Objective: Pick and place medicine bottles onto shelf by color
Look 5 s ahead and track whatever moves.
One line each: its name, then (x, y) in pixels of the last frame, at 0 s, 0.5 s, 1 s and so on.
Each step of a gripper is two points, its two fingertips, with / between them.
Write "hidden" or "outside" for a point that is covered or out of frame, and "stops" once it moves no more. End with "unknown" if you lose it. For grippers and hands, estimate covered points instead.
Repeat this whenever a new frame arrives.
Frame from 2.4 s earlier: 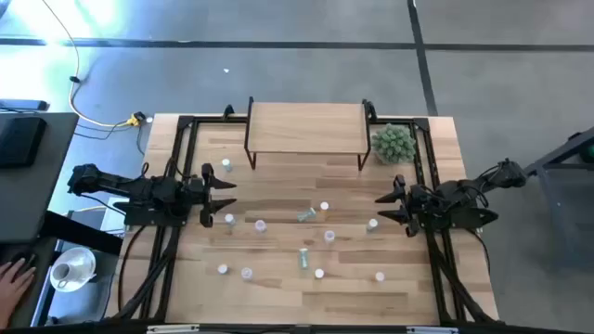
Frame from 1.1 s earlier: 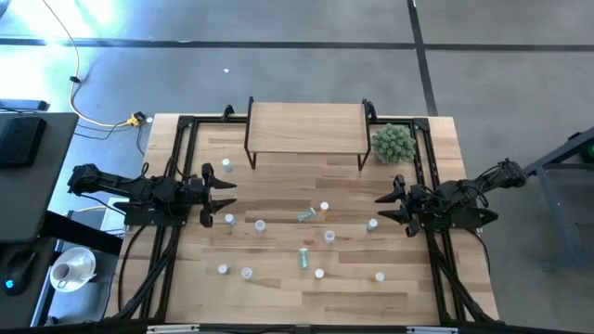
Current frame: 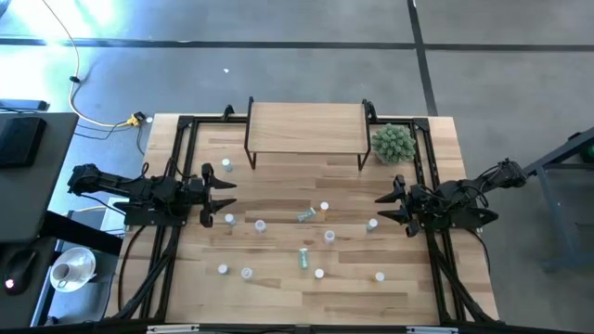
robot's left gripper: (237, 187)/(237, 200) (237, 187)/(237, 200) (237, 187)/(237, 200) (237, 187)/(237, 200) (237, 187)/(237, 200) (237, 187)/(237, 199) (237, 187)/(237, 199) (235, 183)/(235, 196) (228, 174)/(230, 188) (226, 161)/(229, 174) (229, 162)/(231, 175)
robot's right gripper: (377, 212)/(374, 202) (377, 212)/(374, 202) (377, 212)/(374, 202) (377, 212)/(374, 202) (377, 212)/(374, 202) (377, 212)/(374, 202) (378, 211)/(375, 201) (391, 194)/(389, 179) (377, 189)/(378, 172) (349, 196)/(351, 180) (336, 203)/(336, 189)

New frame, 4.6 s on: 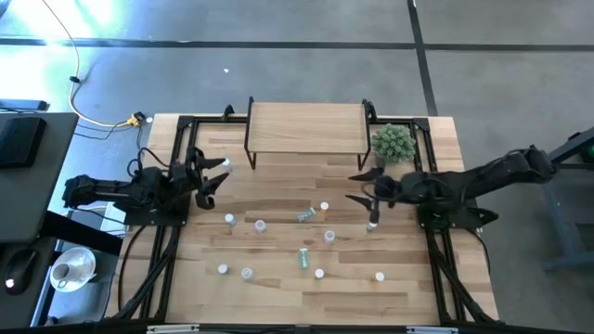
orange medicine bottle with white cap: (324, 210) (324, 210) (324, 210) (324, 208) (324, 207) (324, 206) (325, 185) (344, 127) (352, 101) (349, 109) (350, 111)
robot's left gripper: (227, 161)/(230, 173) (229, 162)/(231, 175) (228, 162)/(231, 175) (228, 162)/(232, 175) (228, 162)/(232, 175) (230, 164)/(233, 176) (233, 167)/(235, 179) (234, 169)/(236, 180) (235, 172)/(237, 182) (235, 171)/(237, 182) (232, 165)/(235, 177)
robot's right gripper: (345, 195)/(347, 179) (333, 204)/(334, 190) (325, 210)/(324, 196) (322, 214)/(321, 201) (322, 213)/(321, 203) (322, 206)/(322, 201) (323, 190)/(323, 184) (343, 127)/(346, 120) (348, 101)/(353, 97) (346, 109)/(350, 106) (346, 112)/(350, 109)

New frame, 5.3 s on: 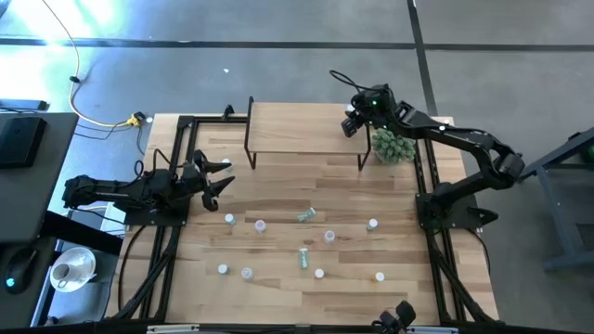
robot's left gripper: (232, 165)/(235, 177) (232, 165)/(235, 177) (232, 166)/(235, 177) (233, 166)/(235, 178) (234, 171)/(236, 183) (237, 173)/(239, 185) (240, 188)/(239, 200) (232, 198)/(231, 211) (224, 208)/(225, 220) (224, 211)/(226, 223) (227, 213)/(229, 225)
robot's right gripper: (345, 114)/(351, 109) (347, 108)/(356, 101) (351, 136)/(357, 127) (348, 176)/(350, 165) (342, 202)/(344, 189) (333, 198)/(334, 184) (335, 202)/(336, 188) stops

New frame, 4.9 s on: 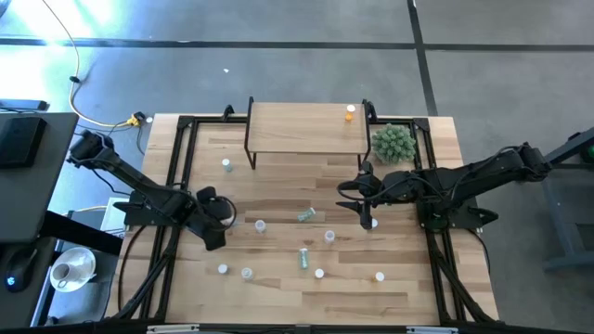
blue medicine bottle with white cap: (230, 220) (230, 220) (231, 221) (231, 222) (235, 204) (245, 158) (252, 122) hidden hidden hidden hidden
robot's left gripper: (226, 214)/(229, 226) (228, 213)/(231, 225) (231, 213)/(234, 224) (231, 216)/(233, 222) (238, 209)/(239, 215) (251, 157)/(254, 164) (256, 104)/(259, 111) (268, 96)/(272, 102) (267, 103)/(270, 108) stops

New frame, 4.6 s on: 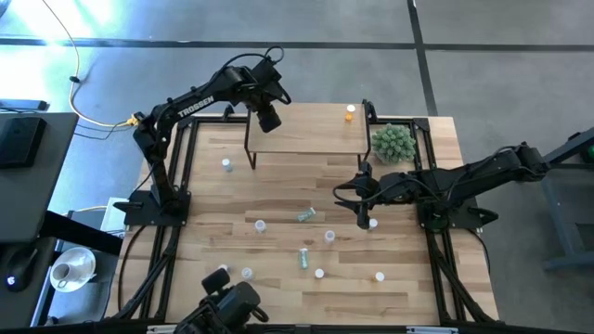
robot's left gripper: (267, 107)/(269, 112) (266, 106)/(269, 112) (270, 106)/(273, 112) (270, 110)/(272, 116) (265, 103)/(268, 109) (266, 105)/(269, 110) (264, 107)/(267, 112) (264, 106)/(267, 112) (262, 106)/(267, 115) (264, 95)/(269, 105) (266, 118)/(269, 128)

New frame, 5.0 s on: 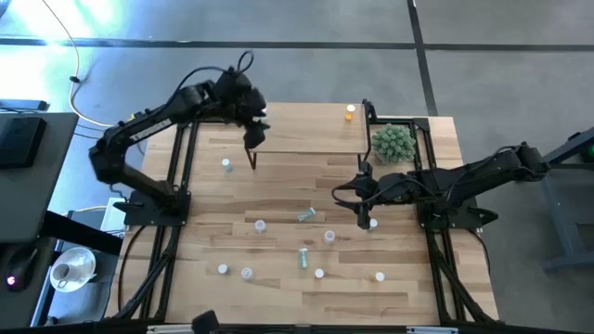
pale lavender medicine bottle: (329, 238) (329, 238) (329, 238) (329, 238) (329, 238) (329, 238) (329, 238) (329, 237) (317, 201) (317, 144) (326, 105)
robot's left gripper: (266, 118)/(269, 128) (261, 147)/(263, 158) (261, 167)/(265, 178) (262, 174)/(266, 185) stops
robot's right gripper: (335, 203)/(336, 189) (336, 203)/(337, 190) (337, 210)/(337, 196) (333, 228)/(331, 212) (330, 239)/(328, 224) (329, 243)/(328, 228) (328, 244)/(327, 230) (328, 241)/(328, 234) (320, 214)/(320, 206) (312, 147)/(316, 140) (329, 100)/(335, 95)

